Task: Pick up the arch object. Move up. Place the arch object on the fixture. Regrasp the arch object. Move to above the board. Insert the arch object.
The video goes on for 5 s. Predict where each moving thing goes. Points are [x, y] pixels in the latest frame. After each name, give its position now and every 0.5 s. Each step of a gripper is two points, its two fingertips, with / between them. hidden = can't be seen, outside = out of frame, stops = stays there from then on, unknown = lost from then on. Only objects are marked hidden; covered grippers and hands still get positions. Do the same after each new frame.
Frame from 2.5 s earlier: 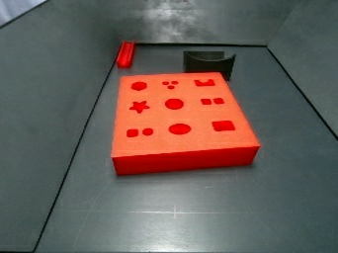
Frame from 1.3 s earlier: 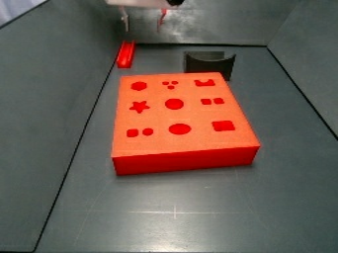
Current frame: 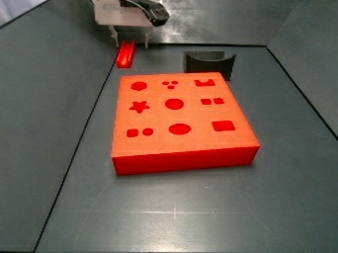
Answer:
red arch-shaped peg: [126, 54] [130, 54] [134, 55] [134, 52] [134, 49] [133, 38] [132, 21] [132, 8] [136, 3] [149, 1] [166, 1]
gripper: [146, 47]/[121, 47] [150, 52]/[126, 51] [144, 51]/[132, 51] [144, 51]/[133, 51] [143, 49]/[132, 49] [143, 36]/[132, 36] [143, 21]/[131, 21] [141, 2]/[129, 1] outside outside outside

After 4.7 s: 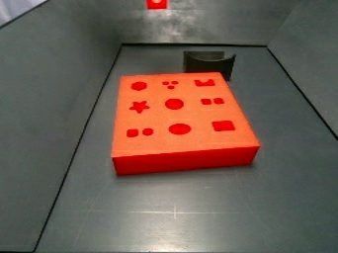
red arch-shaped peg: [157, 2] [172, 1] [187, 1] [203, 1] [208, 14] [212, 28] [211, 42] [210, 54] stops
gripper: outside outside [198, 2]/[182, 3] [212, 3]/[197, 3] [218, 15]/[203, 15] [214, 46]/[200, 45] [215, 63]/[201, 62] [223, 63]/[194, 63] [228, 43]/[197, 42] [233, 24]/[200, 22] outside

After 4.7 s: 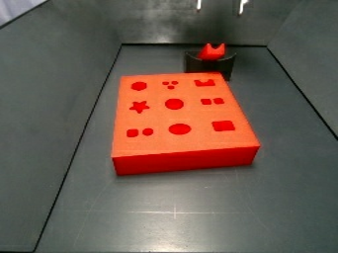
red arch-shaped peg: [210, 54] [210, 54] [210, 54] [210, 54] [210, 54] [210, 54] [210, 54] [210, 54] [210, 54] [210, 54] [212, 42]
gripper: [238, 17]/[203, 14] outside outside outside outside outside outside outside [232, 30]/[197, 28] [229, 52]/[196, 52] [222, 48]/[207, 47]

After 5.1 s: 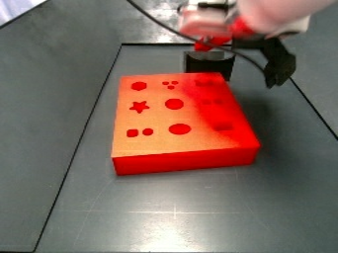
red arch-shaped peg: [213, 40] [218, 15] [211, 1] hidden hidden hidden [164, 5] [171, 8] [183, 16] [195, 22] [203, 33]
gripper: [223, 43]/[208, 43] [230, 16]/[213, 14] outside outside outside outside outside outside outside outside [221, 19]/[201, 18]

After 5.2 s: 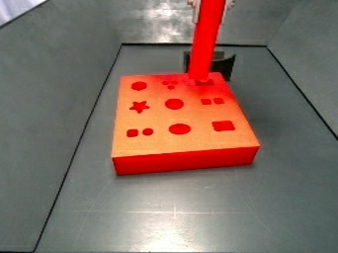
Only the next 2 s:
red arch-shaped peg: [206, 37] [211, 39] [215, 40] [214, 44] [210, 48]
gripper: [219, 24]/[200, 24] [225, 26]/[205, 26] [228, 26]/[208, 26] [227, 31]/[207, 32] [223, 35]/[204, 35]

